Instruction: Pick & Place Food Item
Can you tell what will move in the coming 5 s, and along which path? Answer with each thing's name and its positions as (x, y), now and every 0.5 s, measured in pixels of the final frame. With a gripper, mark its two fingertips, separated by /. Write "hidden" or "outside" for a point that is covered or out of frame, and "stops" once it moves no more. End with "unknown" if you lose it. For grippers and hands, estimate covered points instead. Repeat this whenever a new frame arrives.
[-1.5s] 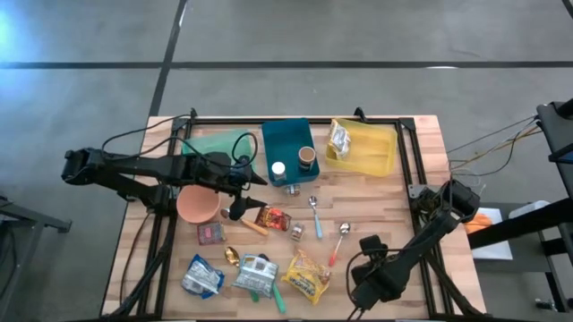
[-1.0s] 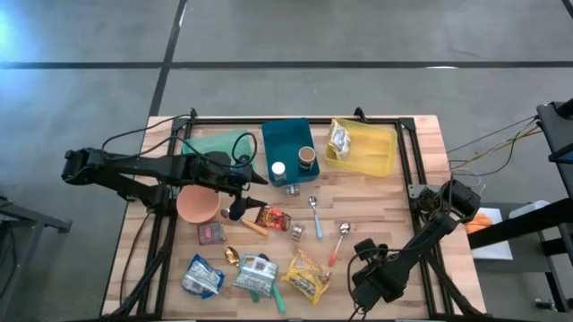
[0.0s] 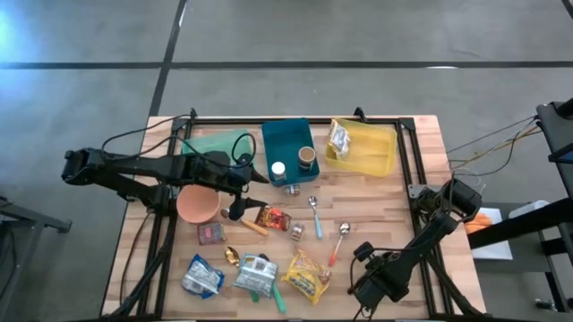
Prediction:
black spoon: hidden hidden (345, 250) (328, 239) (312, 229) (299, 224) (286, 218) (284, 218) (281, 217) (275, 208) (267, 194)
robot's left gripper: (269, 183)/(267, 204) (269, 183)/(268, 204) (268, 184)/(270, 200) (266, 194)/(268, 208) (264, 206)/(268, 219) (270, 214)/(273, 227) (271, 221)/(274, 233) (271, 224)/(273, 232) (269, 228)/(269, 228) (266, 220)/(266, 220) (250, 202)/(250, 202)
robot's right gripper: (373, 269)/(373, 268) (366, 271)/(366, 270) (357, 252)/(357, 252) (336, 232)/(336, 232) (315, 224)/(315, 223) (301, 213)/(301, 213) (294, 210)/(294, 210) (291, 208)/(291, 207) (289, 208)/(289, 207) (287, 210)/(288, 204) (285, 231)/(287, 212)

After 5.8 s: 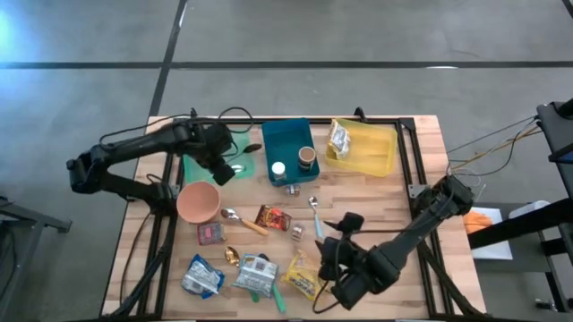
black spoon: (232, 157) (223, 154) (215, 152) (218, 157) (221, 159) stops
robot's left gripper: (220, 166)/(220, 166) (206, 165)/(206, 165) (205, 162)/(205, 162) (207, 167)/(207, 167) (208, 168)/(208, 168) (214, 169)/(214, 169) (211, 175)/(211, 175) (211, 175)/(211, 176) (210, 172)/(212, 176) (212, 164)/(217, 171) (206, 159)/(211, 168)
robot's right gripper: (316, 240)/(325, 222) (322, 246)/(331, 228) stops

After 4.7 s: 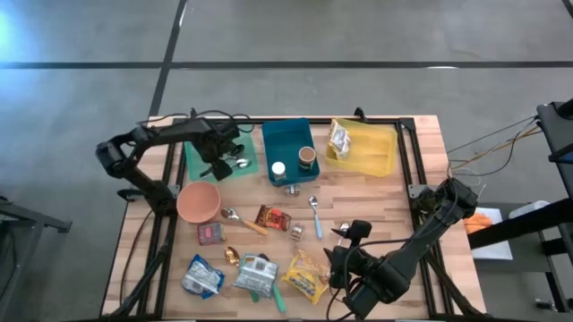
wooden-handled spork: (244, 222) (244, 222) (244, 222) (244, 222) (244, 222) (244, 222) (245, 221) (248, 219) (262, 223) (281, 239) (286, 244)
robot's left gripper: (211, 161)/(216, 169) (209, 164)/(214, 174) (230, 199)/(229, 212) (236, 207)/(236, 217) (241, 212)/(239, 219) (239, 213)/(237, 220) (237, 214)/(235, 220) (235, 219)/(235, 219) (253, 230)/(253, 230) (276, 245)/(276, 245) (279, 252)/(279, 252)
robot's right gripper: (324, 248)/(332, 230) (324, 248)/(332, 230) (324, 249)/(331, 231) (323, 250)/(331, 232) (323, 251)/(330, 232) (323, 251)/(330, 233) (322, 252)/(329, 234) (321, 253)/(328, 234) (306, 263)/(305, 248) (300, 250)/(299, 245) (298, 242)/(297, 238)

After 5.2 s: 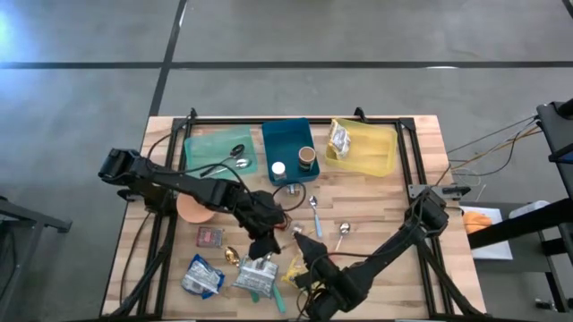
wooden-handled spork: (286, 246) (284, 250) (283, 252) (281, 251) (300, 234) (298, 231) (272, 230) (251, 230) (248, 233) (248, 232) (261, 225)
robot's left gripper: (278, 253)/(278, 253) (276, 258)/(276, 258) (272, 260)/(271, 263) (263, 241)/(258, 250) (267, 222)/(264, 232) (260, 218)/(257, 229) (263, 220)/(259, 231) (258, 232)/(253, 243) (257, 233)/(253, 241) (257, 234)/(257, 235) (266, 227)/(265, 228)
robot's right gripper: (296, 237)/(295, 233) (296, 238)/(295, 237) (295, 239)/(295, 238) (295, 239)/(295, 238) (303, 231)/(304, 230) (300, 229)/(300, 228) (268, 236)/(268, 235) (258, 236)/(259, 234) (254, 237)/(254, 235) (253, 238)/(255, 234) (258, 239)/(265, 221)

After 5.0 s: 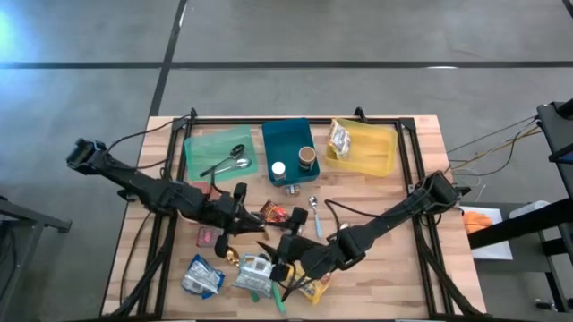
wooden-handled spork: (261, 225) (252, 196) (242, 167) (232, 151) (227, 157) (224, 161) (225, 163) (225, 163) (225, 164) (225, 164) (226, 170)
robot's left gripper: (266, 227)/(265, 228) (256, 196)/(257, 197) (241, 155)/(242, 156) (228, 149)/(229, 150) (223, 154)/(223, 155) (214, 170)/(215, 171) (218, 173)/(218, 174) (220, 172)/(220, 173) (221, 173)/(221, 174) stops
robot's right gripper: (258, 239)/(265, 221) (287, 244)/(294, 227) (305, 250)/(310, 234) (306, 249)/(311, 233) (306, 251)/(312, 235) stops

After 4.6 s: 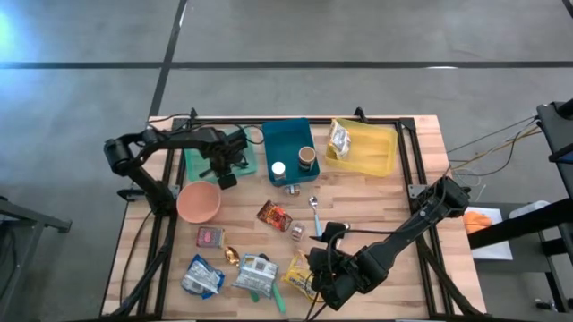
robot's left gripper: (222, 172)/(223, 174) (219, 169)/(223, 178) (218, 162)/(224, 171) (205, 185)/(214, 192) (196, 218)/(204, 226) (203, 232)/(205, 246) (213, 229)/(213, 243) (218, 225)/(216, 245) (218, 225)/(215, 246) (220, 228)/(217, 248) (221, 232)/(219, 249)
robot's right gripper: (305, 254)/(310, 237) (306, 254)/(310, 237) (306, 254)/(310, 237) (305, 254)/(310, 238) (304, 260)/(308, 242) (299, 256)/(301, 239) (298, 261)/(300, 243) stops

